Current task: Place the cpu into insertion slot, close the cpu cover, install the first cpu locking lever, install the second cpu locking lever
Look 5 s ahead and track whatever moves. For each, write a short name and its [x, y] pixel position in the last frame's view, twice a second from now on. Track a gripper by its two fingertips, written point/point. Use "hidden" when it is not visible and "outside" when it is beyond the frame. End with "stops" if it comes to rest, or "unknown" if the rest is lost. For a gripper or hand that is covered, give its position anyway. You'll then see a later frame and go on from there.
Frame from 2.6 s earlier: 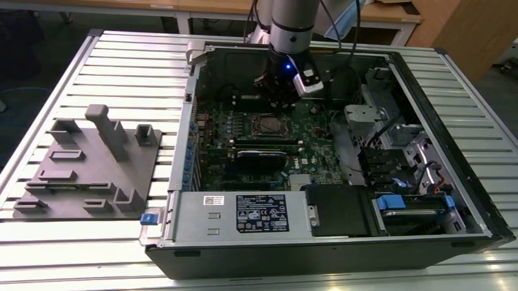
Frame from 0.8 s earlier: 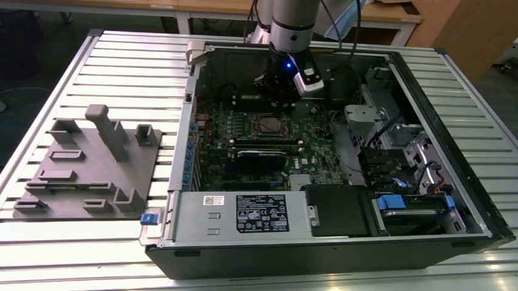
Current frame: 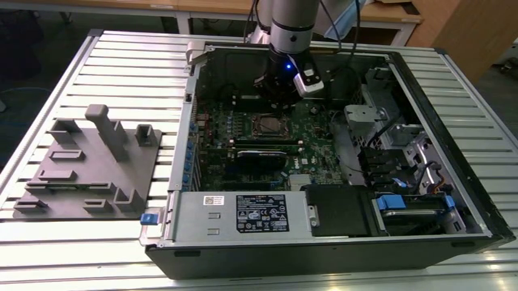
gripper: [278, 120]/[278, 120] [278, 121]/[278, 121] [278, 121]/[278, 121] [278, 120]/[278, 120] [277, 119]/[277, 119] [273, 118]/[272, 118] [269, 118]/[269, 117] stops

